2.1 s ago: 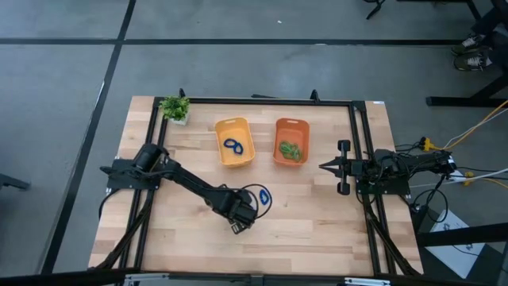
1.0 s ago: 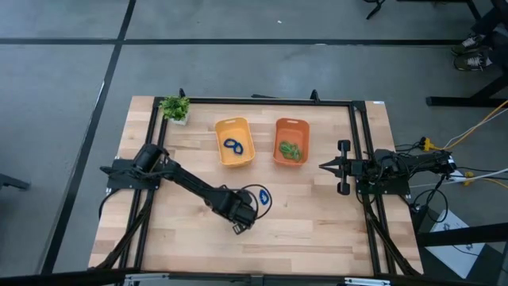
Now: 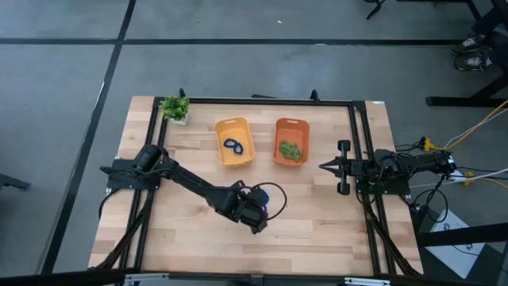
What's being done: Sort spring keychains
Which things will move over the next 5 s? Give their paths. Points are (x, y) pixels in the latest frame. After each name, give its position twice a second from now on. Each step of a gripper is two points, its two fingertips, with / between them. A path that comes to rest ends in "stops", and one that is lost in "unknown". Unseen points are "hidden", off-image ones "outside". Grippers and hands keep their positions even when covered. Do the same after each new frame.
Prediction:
blue spring keychain: (261, 207) (269, 200) (273, 196) hidden hidden hidden hidden (234, 130) hidden hidden hidden
robot's left gripper: (258, 204)/(258, 205) (268, 195)/(268, 195) (273, 185)/(273, 186) (273, 168)/(274, 169) (266, 145)/(266, 146) (253, 132)/(253, 132) (236, 127)/(237, 128) (232, 127)/(232, 128) stops

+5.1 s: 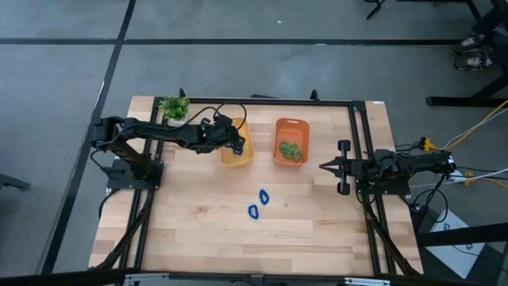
robot's left gripper: (230, 127)/(234, 129) (243, 128)/(246, 130) (267, 156)/(268, 161) (266, 184)/(268, 188) (272, 200)/(272, 203) (270, 207)/(270, 208) (261, 209)/(261, 210) (256, 201)/(259, 206) (255, 206)/(257, 213) (248, 202)/(250, 208) (245, 198)/(246, 204)

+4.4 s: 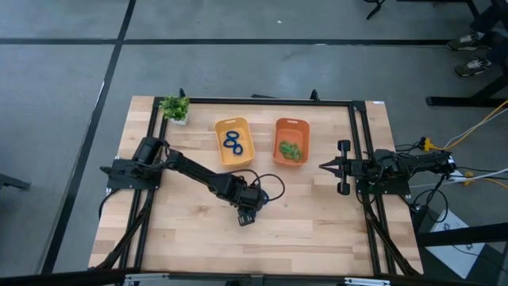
blue spring keychain: hidden hidden (254, 212) (269, 213) (281, 203) (277, 186) (270, 167) (262, 149) hidden hidden hidden
robot's left gripper: (249, 202)/(251, 209) (245, 198)/(246, 205) (249, 204)/(249, 205) (269, 211)/(269, 211) (280, 200)/(280, 200) (276, 182)/(276, 182) (262, 168)/(262, 169) (257, 146)/(257, 146) (244, 132)/(244, 132) (236, 135)/(236, 135) (233, 142)/(233, 142)

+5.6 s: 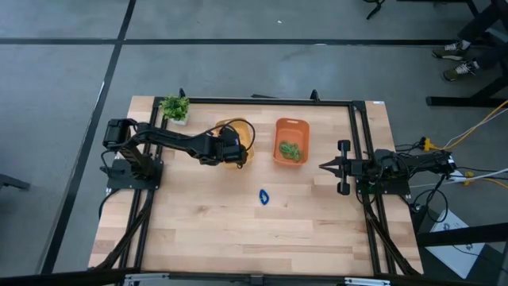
robot's left gripper: (230, 141)/(234, 143) (233, 140)/(238, 143) (251, 138)/(255, 142) (271, 153)/(274, 158) (275, 174)/(276, 178) (274, 190)/(275, 194) (272, 194)/(273, 198) (274, 199)/(275, 202) (273, 195)/(273, 198) (270, 194)/(270, 197) (266, 190)/(267, 197)

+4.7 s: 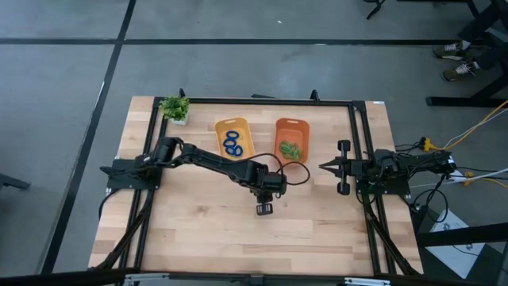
blue spring keychain: hidden hidden hidden (268, 198) (273, 201) (281, 207) (288, 213) (288, 214) (284, 208) (277, 201) (267, 195)
robot's left gripper: (270, 193)/(270, 197) (266, 189)/(267, 197) (266, 190)/(266, 197) (266, 196)/(266, 197) (272, 197)/(272, 198) (276, 202)/(276, 203) (288, 206)/(288, 207) (289, 210)/(289, 210) (281, 201)/(281, 202) (273, 193)/(273, 193) (264, 187)/(264, 188)

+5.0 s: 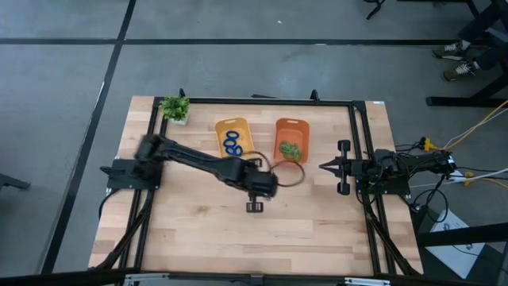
blue spring keychain: (267, 195) (252, 165) (244, 144) (242, 135) hidden hidden hidden hidden hidden (242, 141) (242, 141)
robot's left gripper: (264, 187)/(264, 188) (249, 162)/(249, 162) (242, 141)/(243, 142) (238, 131)/(239, 132) (238, 136)/(239, 136) (237, 136)/(240, 138) (236, 135)/(242, 138) (252, 130)/(258, 134) (273, 151)/(276, 158) (272, 169)/(272, 177) (251, 174)/(249, 182)

